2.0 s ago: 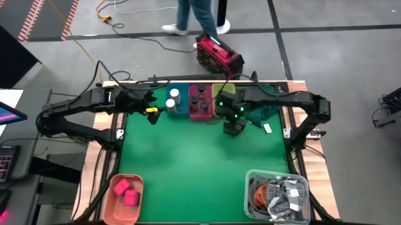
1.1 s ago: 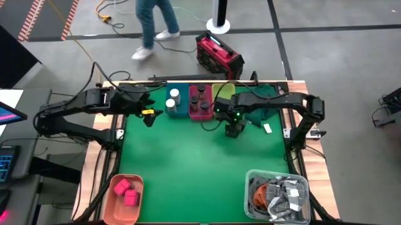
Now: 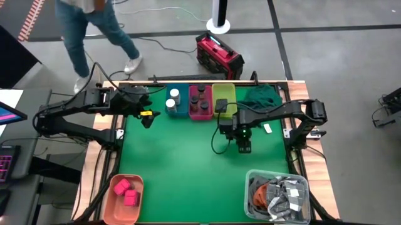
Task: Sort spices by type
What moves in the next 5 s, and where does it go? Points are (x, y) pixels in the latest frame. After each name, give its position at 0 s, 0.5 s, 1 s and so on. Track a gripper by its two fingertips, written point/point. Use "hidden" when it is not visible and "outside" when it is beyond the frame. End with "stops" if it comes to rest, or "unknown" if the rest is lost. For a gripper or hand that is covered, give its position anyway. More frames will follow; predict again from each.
black cube-shaped container: (244, 147) (244, 147) (232, 127) (224, 106) (224, 93) stops
robot's right gripper: (244, 145)/(244, 134) (244, 145)/(245, 137) (231, 141)/(231, 134) (220, 94)/(223, 88) (223, 91)/(224, 86) (223, 93)/(225, 88) (223, 95)/(226, 86) (224, 94)/(228, 85) (238, 114)/(243, 104) (240, 124)/(244, 115) (237, 129)/(241, 120)

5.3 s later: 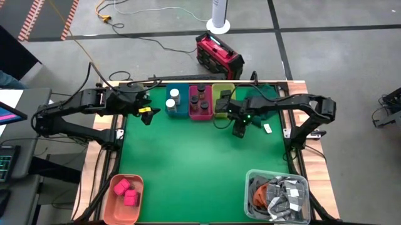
black cube-shaped container: (239, 131) (235, 128) (230, 112) (227, 102) stops
robot's left gripper: (153, 101)/(160, 109) (153, 101)/(160, 108) (153, 101)/(160, 108) (153, 102)/(160, 108) (152, 103)/(160, 109) (152, 103)/(160, 108) (151, 103)/(159, 109) (148, 102)/(152, 110) (154, 111)/(154, 116) (149, 112)/(149, 115) (150, 115)/(151, 116)
robot's right gripper: (236, 130)/(240, 123) (232, 127)/(235, 123) (229, 109)/(233, 105) (230, 100)/(236, 98) (230, 103)/(236, 103) (228, 104)/(234, 104) (227, 105)/(236, 103) (231, 100)/(238, 97) (238, 100)/(240, 99) (253, 96)/(254, 96) (251, 104)/(250, 104)

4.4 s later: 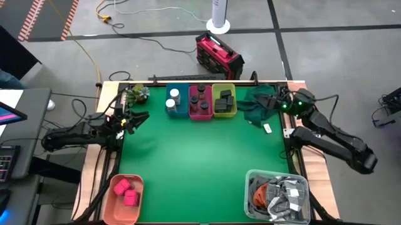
robot's left gripper: (149, 112)/(150, 115) (149, 114)/(150, 116) (156, 120)/(156, 121) stops
robot's right gripper: (253, 94)/(254, 94) (251, 103)/(250, 103) (250, 108)/(249, 107) (247, 124)/(248, 122) stops

